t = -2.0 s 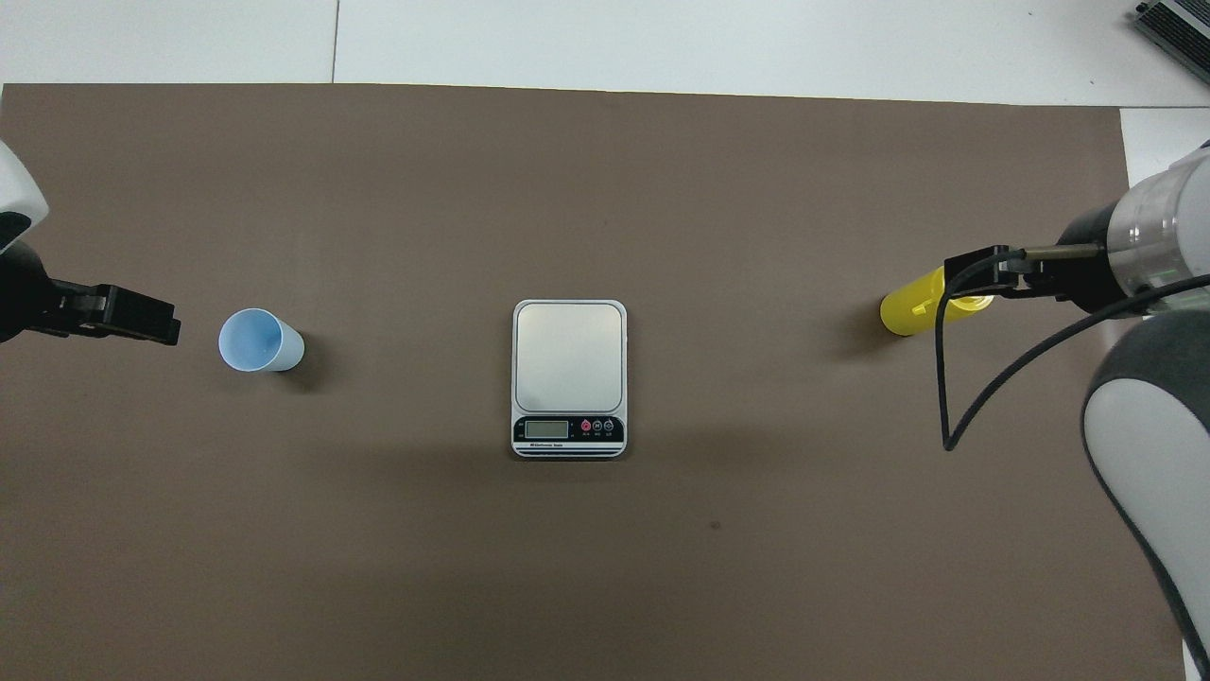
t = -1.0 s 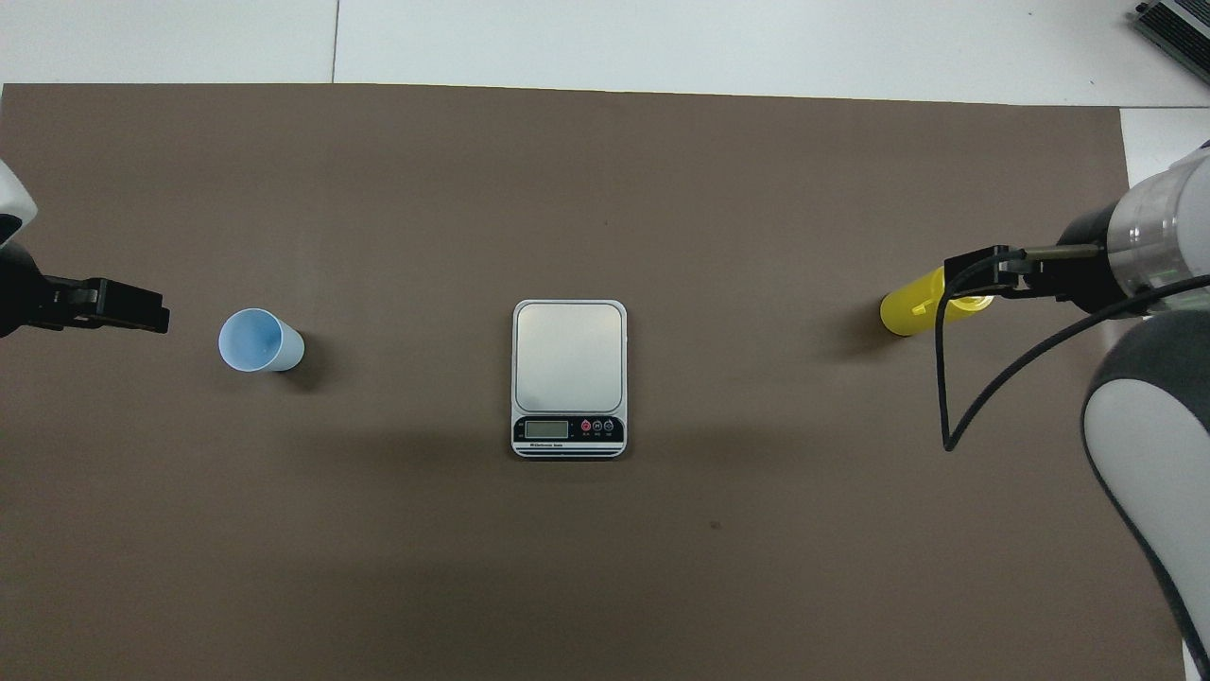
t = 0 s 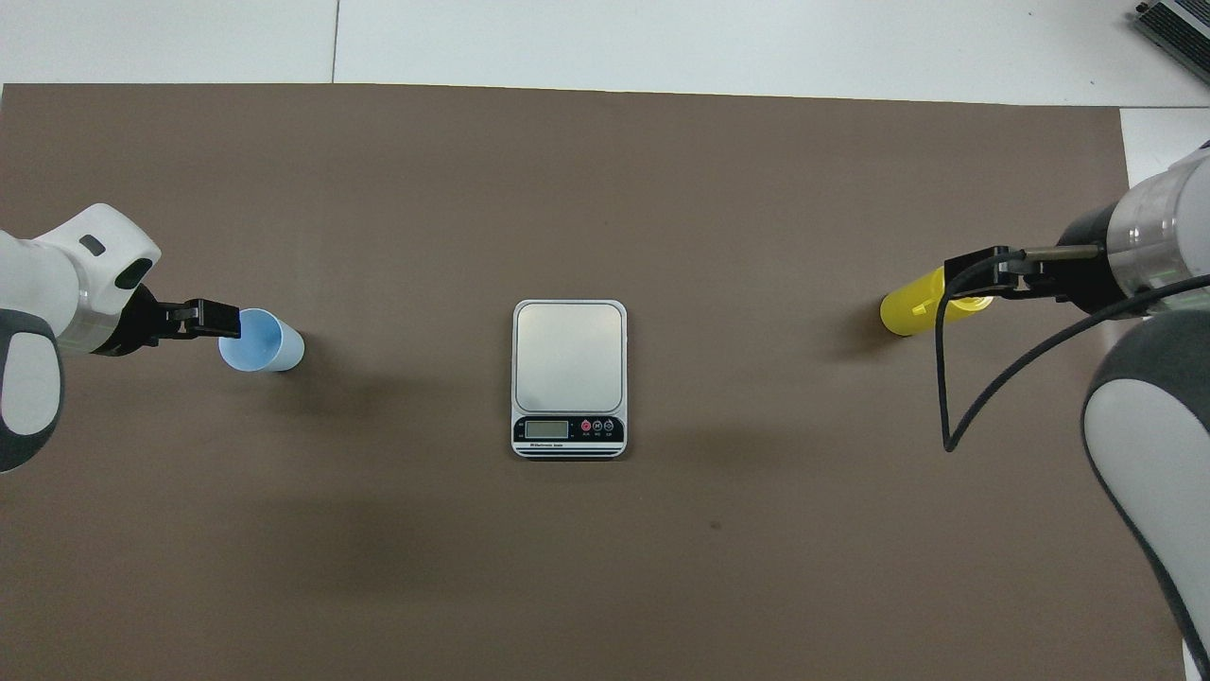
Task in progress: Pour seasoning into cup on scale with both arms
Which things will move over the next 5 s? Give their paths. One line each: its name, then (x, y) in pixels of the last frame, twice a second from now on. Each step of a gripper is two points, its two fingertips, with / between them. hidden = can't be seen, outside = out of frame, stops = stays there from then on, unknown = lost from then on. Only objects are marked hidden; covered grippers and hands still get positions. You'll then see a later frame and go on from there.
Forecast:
blue cup: (261, 340) (261, 340) (261, 340) (257, 334) (249, 318) (291, 307) (446, 312) (539, 328) (564, 332) stops
robot's left gripper: (227, 325)/(149, 332) (239, 334)/(166, 345) (261, 338)/(194, 352) (256, 343)/(222, 350) (221, 326)/(218, 326) (253, 309)/(250, 309) (424, 322)/(421, 323) (517, 340)/(514, 341) (539, 342)/(537, 344) stops

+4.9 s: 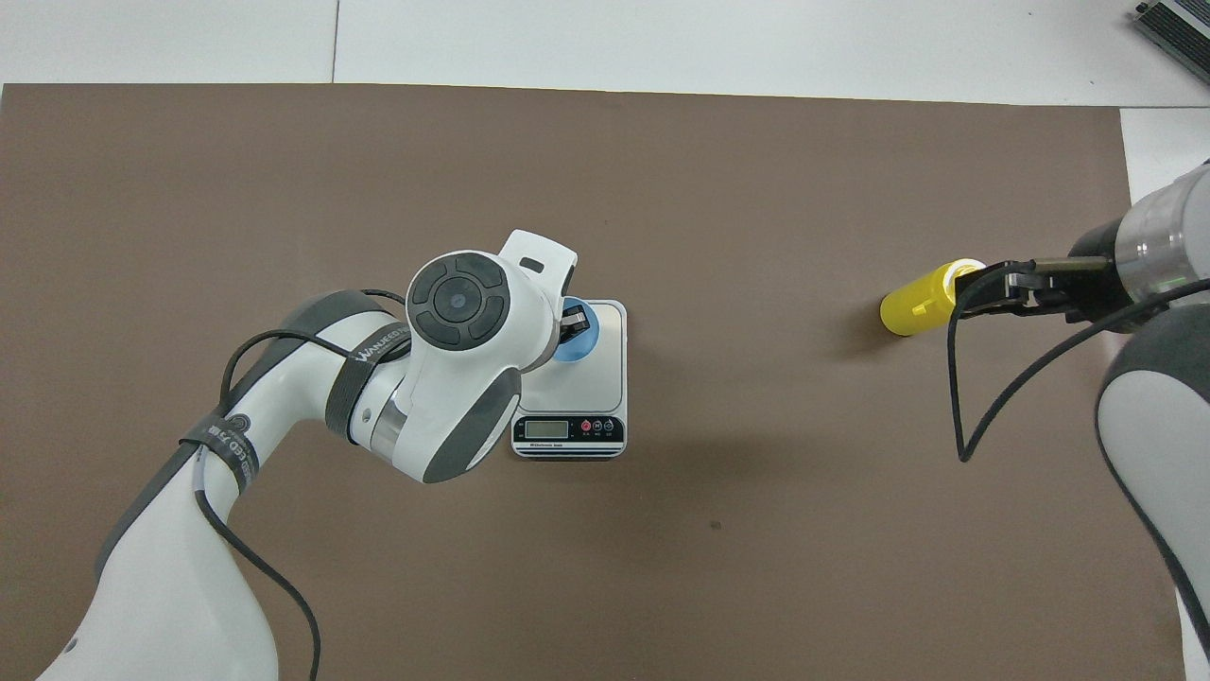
robot's left gripper: (544, 339)/(541, 340) (552, 325)/(514, 338) (463, 302)/(383, 312) (343, 321)/(253, 315) (245, 340)/(149, 327) (189, 333)/(86, 320) (196, 321)/(95, 319) (177, 317)/(72, 312) stops
robot's right gripper: (1068, 310)/(966, 306) (1076, 310)/(974, 305) (1082, 307)/(980, 307) (1159, 303)/(1055, 281) (1144, 241)/(1057, 198) (1113, 209)/(1042, 166) (1046, 261)/(992, 211) (995, 309)/(951, 254) (962, 327)/(928, 267) (947, 340)/(916, 279) (930, 339)/(907, 284)

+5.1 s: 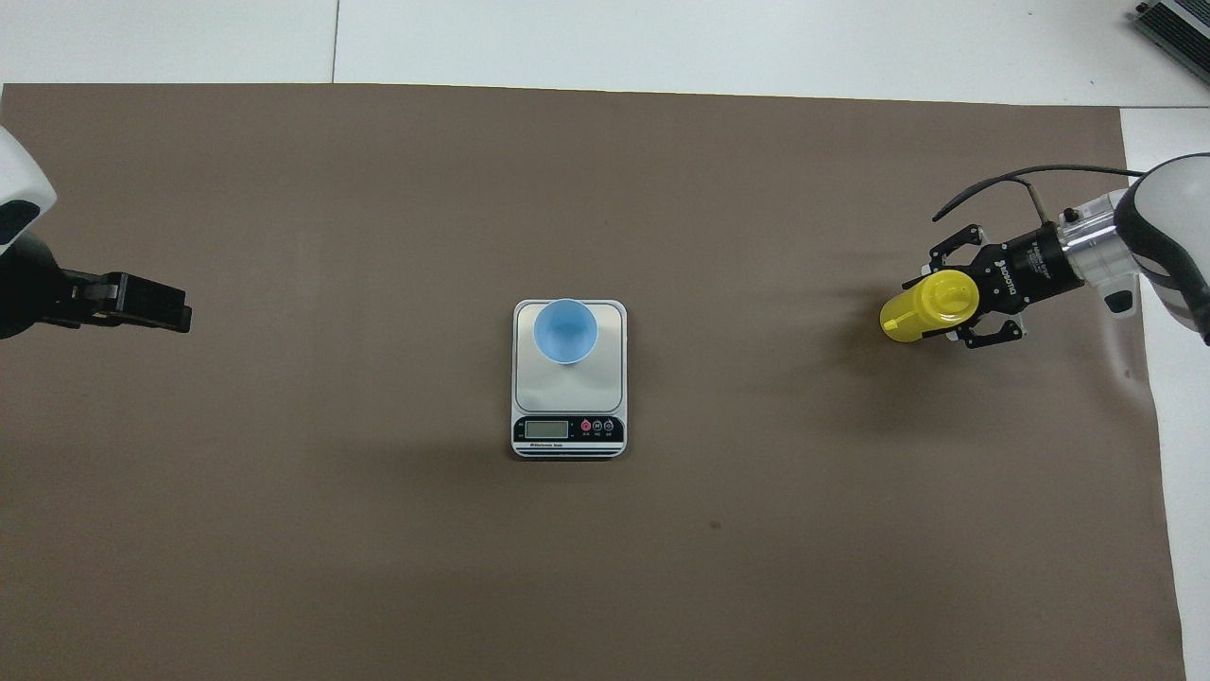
yellow squeeze bottle: (928, 306) (934, 301) (872, 246) (780, 198) (709, 188) (663, 189) (650, 157) (627, 150) (615, 167) (611, 188) (605, 193)
robot's right gripper: (924, 333)/(906, 288) (926, 326)/(910, 283) (863, 274)/(853, 231) (770, 222)/(770, 176) (702, 198)/(704, 151) (675, 207)/(668, 162) (655, 168)/(644, 124) (632, 157)/(616, 119) (620, 173)/(598, 143) (620, 192)/(589, 174) (611, 197)/(578, 180)

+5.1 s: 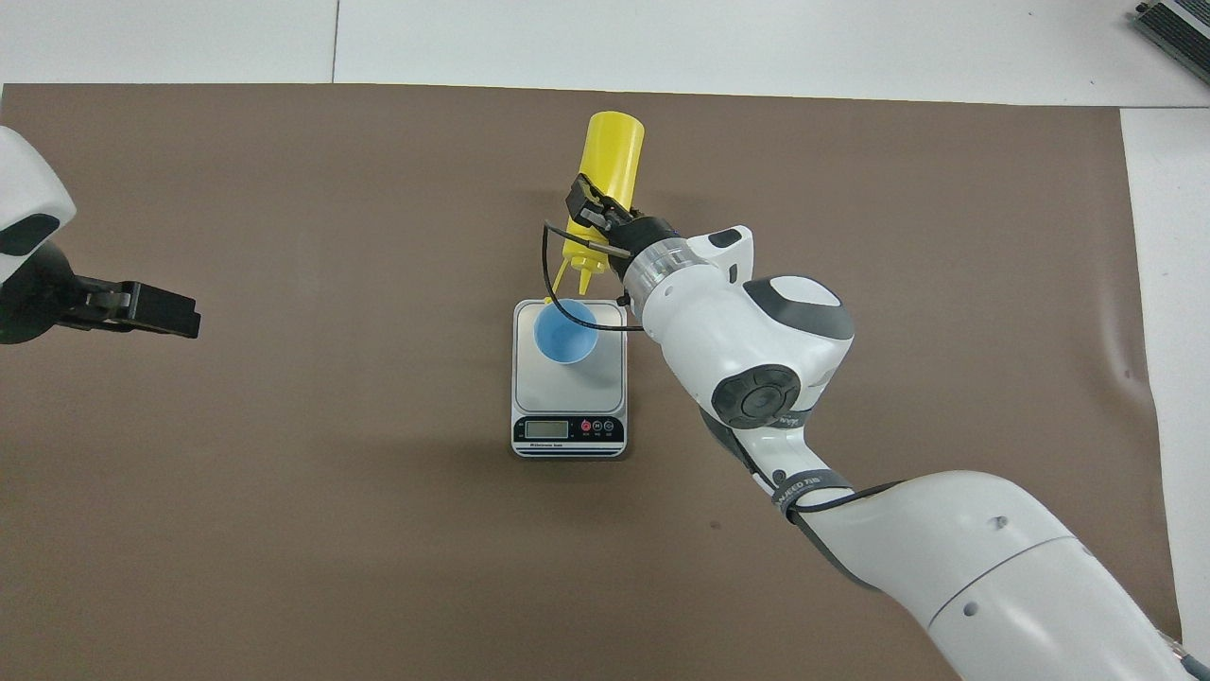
yellow squeeze bottle: (603, 193) (612, 174) (653, 150) (675, 176) (684, 212) (688, 225) (710, 216) (731, 208) (778, 235) (836, 272) (921, 324)
robot's right gripper: (612, 195)/(579, 178) (617, 178)/(587, 156) (660, 152)/(636, 122) (672, 182)/(649, 153) (694, 219)/(672, 191) (688, 234)/(665, 206) (703, 213)/(692, 176) (730, 216)/(727, 170) (767, 257)/(771, 206) (816, 303)/(823, 251) (902, 347)/(901, 302)

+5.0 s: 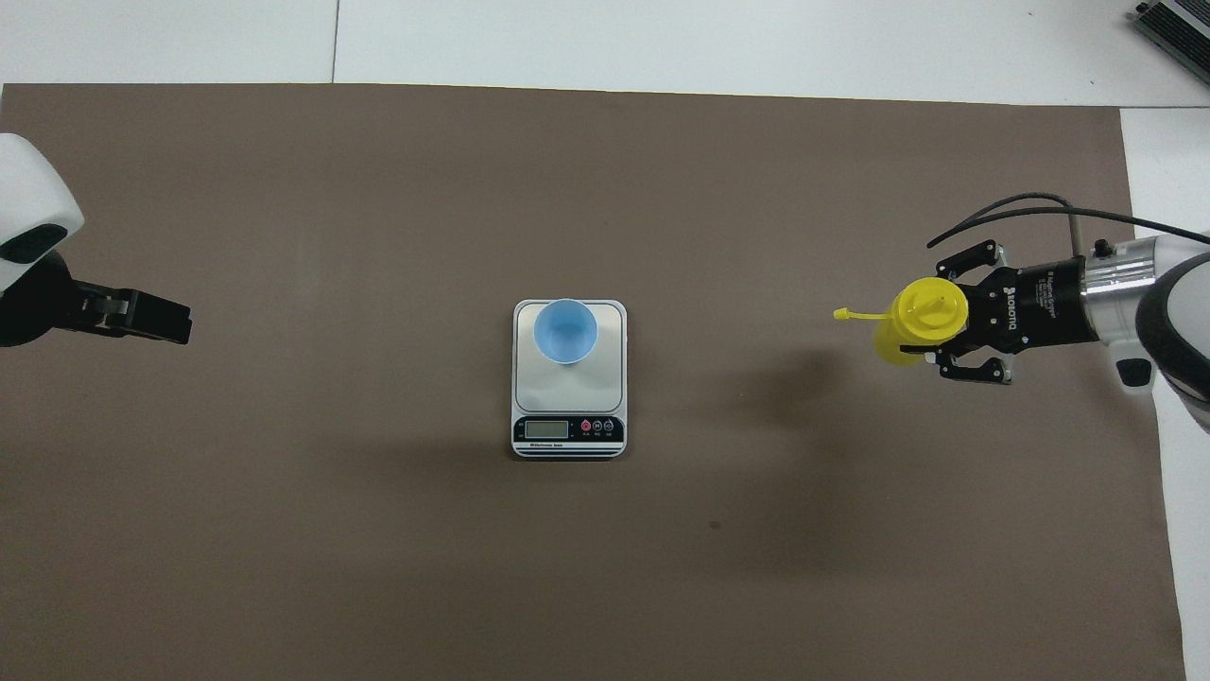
yellow squeeze bottle: (921, 322) (923, 353) (921, 363) (923, 363) stops
robot's right gripper: (900, 346)/(898, 300) (910, 378)/(904, 337) (908, 387)/(899, 346) (909, 386)/(901, 345) (920, 383)/(911, 329) (981, 388)/(956, 316) (1048, 383)/(999, 319) (1060, 370)/(987, 332) (1031, 368)/(936, 352) (1011, 359)/(911, 350) (1017, 348)/(918, 337)

